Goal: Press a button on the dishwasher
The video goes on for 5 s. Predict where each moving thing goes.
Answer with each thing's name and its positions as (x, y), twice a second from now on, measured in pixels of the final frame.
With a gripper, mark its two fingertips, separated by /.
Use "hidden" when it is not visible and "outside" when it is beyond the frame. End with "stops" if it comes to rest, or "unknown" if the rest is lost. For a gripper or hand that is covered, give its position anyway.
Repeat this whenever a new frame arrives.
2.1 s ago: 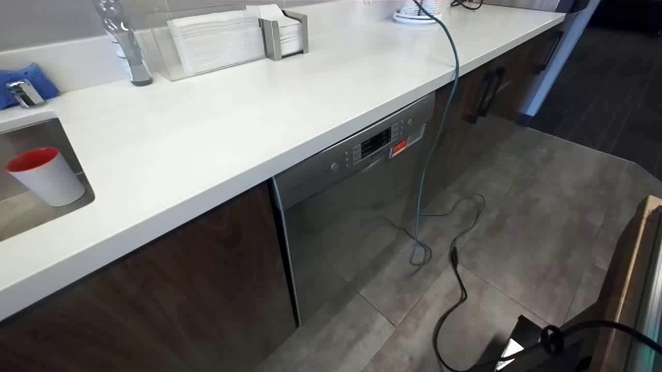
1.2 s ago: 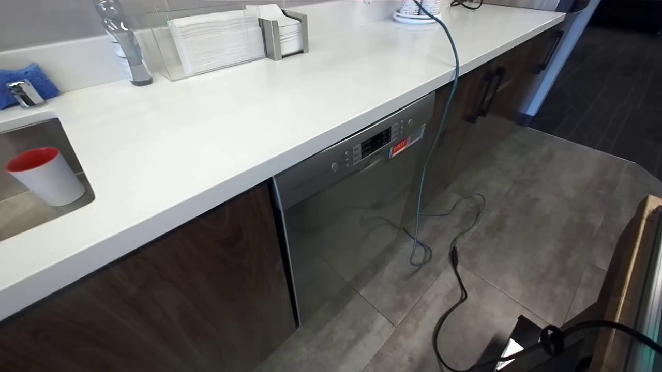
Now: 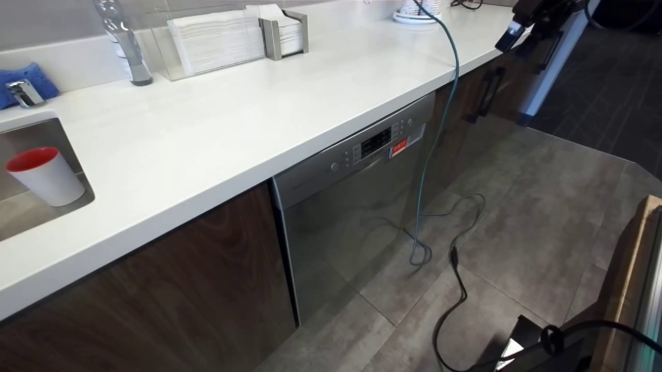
gripper: (518, 58)/(501, 51) (487, 91)/(467, 80) (468, 105)/(446, 90) (454, 120)/(430, 104) (437, 132)/(422, 121) (423, 134)/(421, 132) (417, 132)/(417, 132) (413, 131)/(412, 131) stops

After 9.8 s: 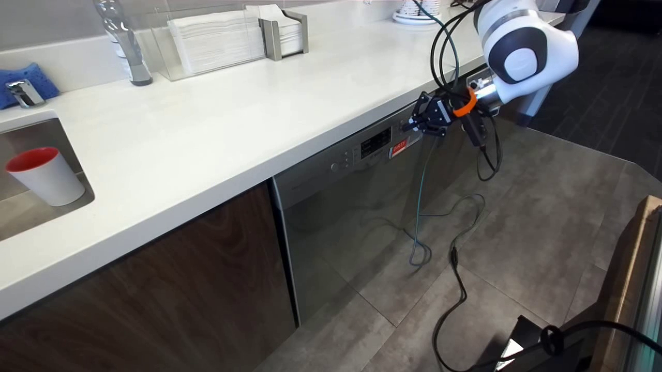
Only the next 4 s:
gripper: (403, 130)/(403, 130) (403, 130)/(403, 129) (406, 130)/(404, 127) (423, 133)/(410, 119) (448, 138)/(423, 125) (470, 138)/(443, 137) (483, 123)/(458, 129) (489, 100)/(467, 109) (498, 74)/(477, 80)

